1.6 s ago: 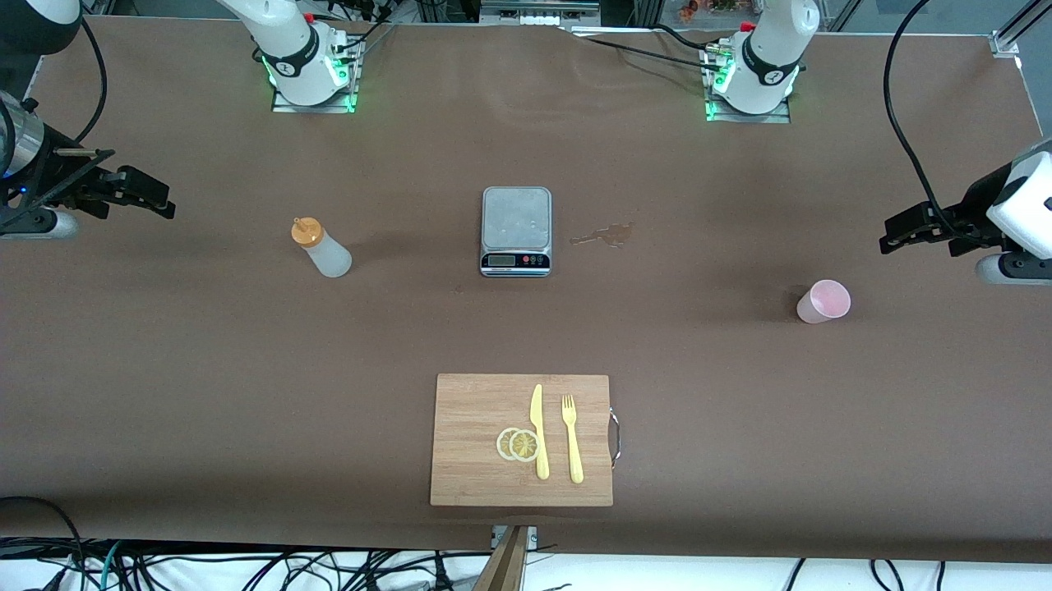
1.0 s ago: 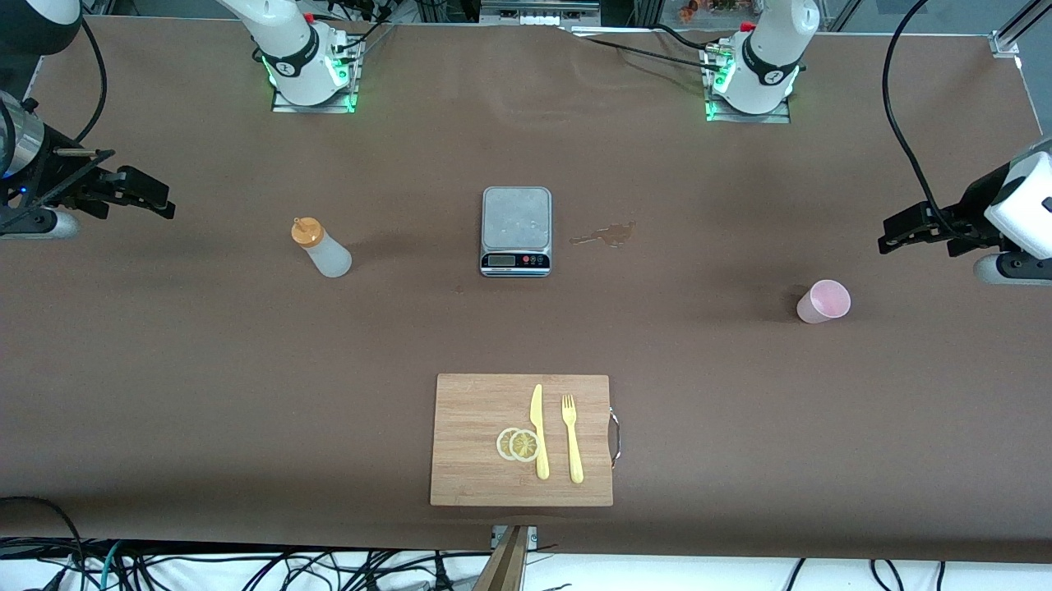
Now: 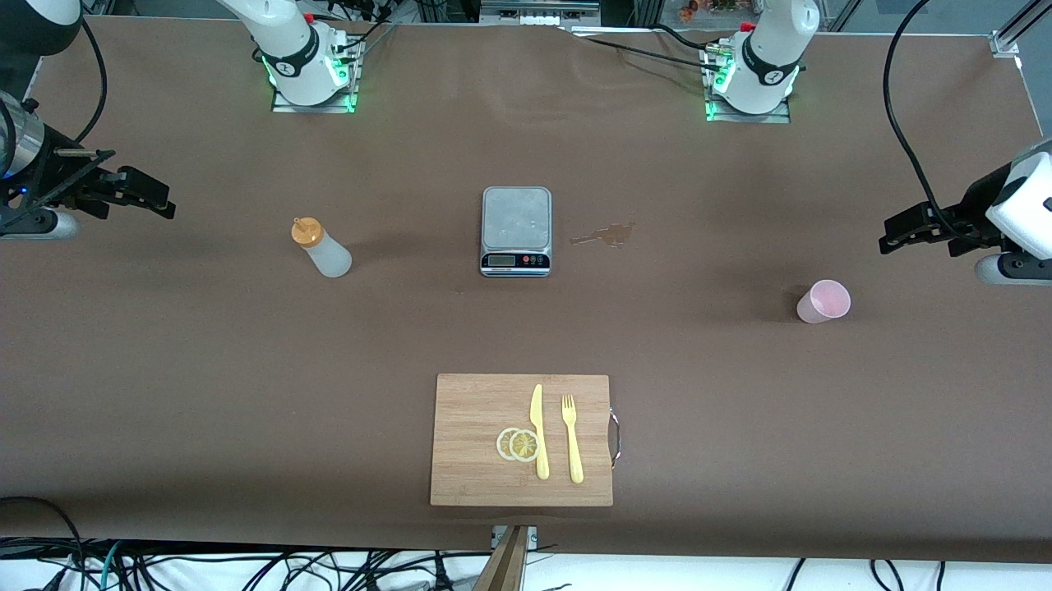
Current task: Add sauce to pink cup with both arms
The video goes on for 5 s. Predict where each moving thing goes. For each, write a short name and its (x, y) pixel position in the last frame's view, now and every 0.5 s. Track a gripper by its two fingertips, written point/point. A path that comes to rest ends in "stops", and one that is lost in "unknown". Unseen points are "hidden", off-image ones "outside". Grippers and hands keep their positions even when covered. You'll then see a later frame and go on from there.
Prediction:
pink cup: (824, 300) (824, 300) (824, 300) (824, 300) (824, 300) (824, 300) (825, 300) (827, 299) (774, 302) (655, 276) (565, 236)
robot's left gripper: (883, 247)/(947, 249) (890, 257)/(951, 261) (889, 280)/(948, 284) (871, 296)/(921, 302) (843, 301)/(888, 305) (835, 297)/(876, 300) (837, 298)/(863, 299) (847, 300)/(848, 300) (808, 311)/(809, 311) (668, 277)/(670, 277) (582, 229)/(583, 229)

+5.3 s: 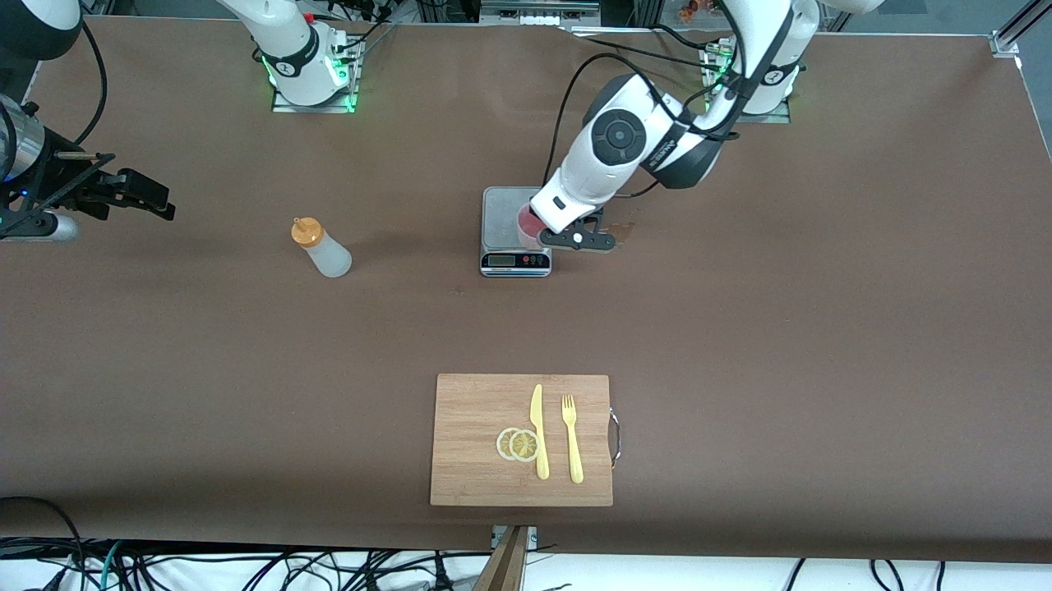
robot's left gripper: (553, 222)/(554, 222) (537, 215)/(538, 215) (535, 212)/(536, 212) (526, 213)/(544, 215) (528, 216)/(576, 218) (641, 253)/(698, 252) (811, 274)/(873, 273) (897, 261)/(959, 266) (880, 248)/(942, 254) (866, 242)/(927, 249) (864, 244)/(925, 250)
robot's right gripper: (109, 214)/(169, 215) (109, 214)/(169, 215) (109, 214)/(169, 215) (109, 214)/(169, 215) (114, 215)/(174, 215) (152, 212)/(210, 203) (142, 233)/(176, 194) (181, 258)/(191, 210) (230, 271)/(224, 222) (288, 267)/(273, 225) (325, 268)/(309, 230)

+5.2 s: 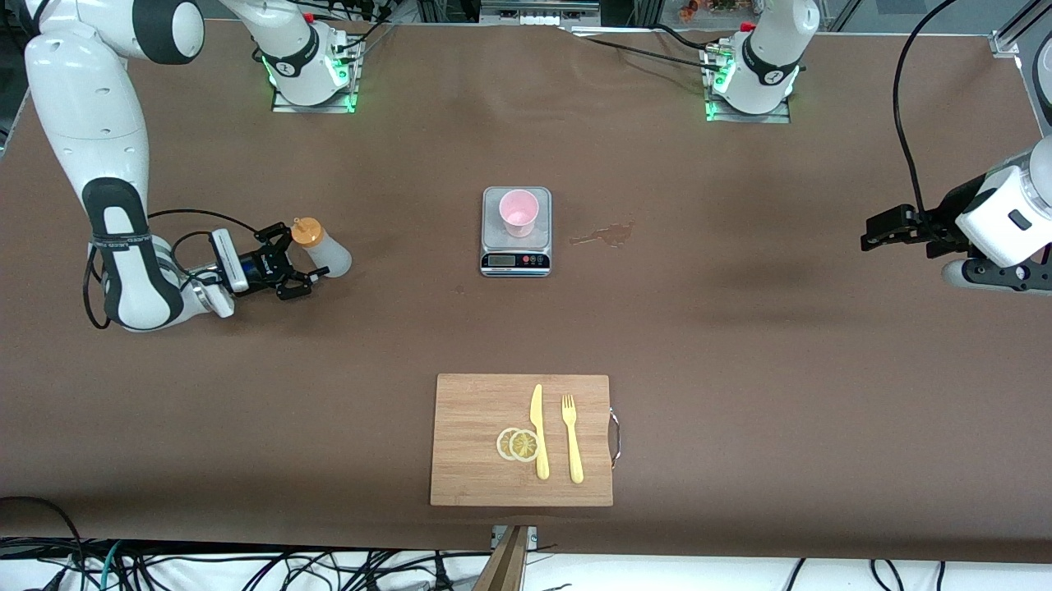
sauce bottle with orange cap: (322, 248) (324, 247) (335, 240) (354, 233) (410, 225) (436, 212) (442, 207) (446, 203) stops
robot's right gripper: (328, 267)/(313, 230) (333, 257)/(325, 237) (327, 254)/(320, 237) (359, 245)/(352, 226) (408, 238)/(405, 221) (430, 222)/(430, 205) (440, 213)/(441, 197) stops

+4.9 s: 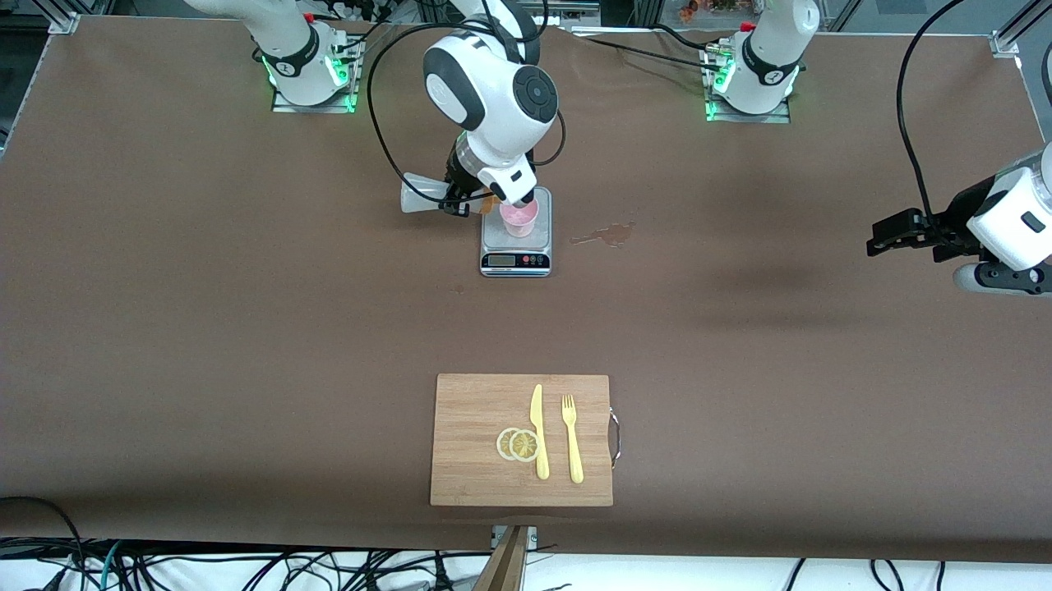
sauce bottle with orange cap: (447, 199) (447, 201) (447, 205) (416, 210) (365, 217) (331, 235) (328, 250) (321, 258) stops
robot's right gripper: (443, 207)/(444, 191) (441, 209)/(442, 193) (443, 217)/(446, 202) (412, 223)/(413, 205) (365, 226)/(363, 207) (339, 242)/(335, 225) (336, 256)/(331, 241) (328, 266)/(320, 241) (267, 280)/(252, 238) (203, 283)/(192, 234) (153, 274)/(159, 221)

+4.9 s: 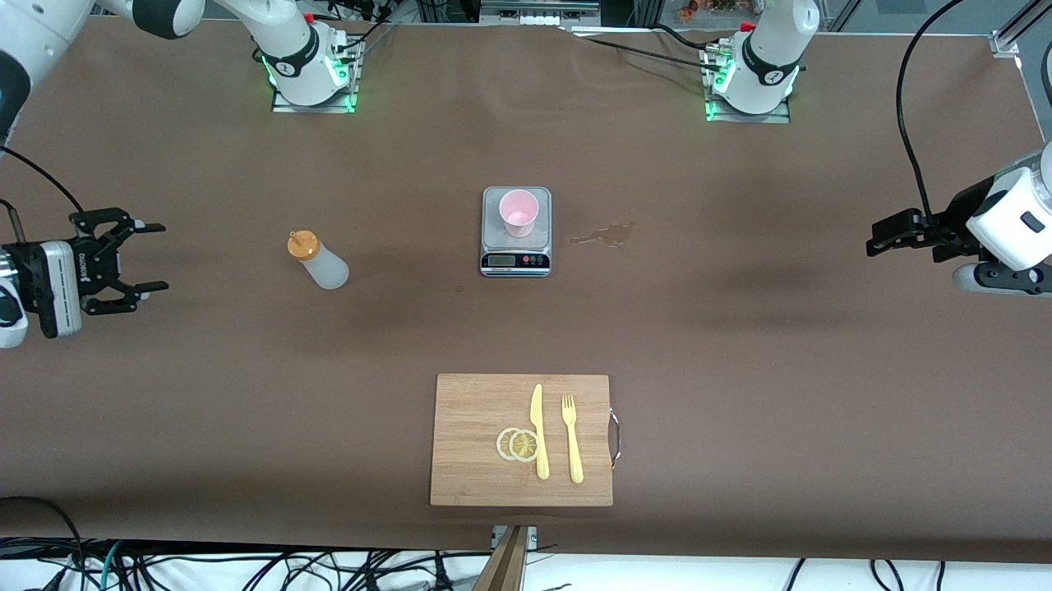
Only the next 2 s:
robot's right gripper: (167, 281)/(165, 228) (126, 268)/(160, 222) (114, 225)/(170, 208) (104, 213)/(159, 207) (91, 212)/(146, 217)

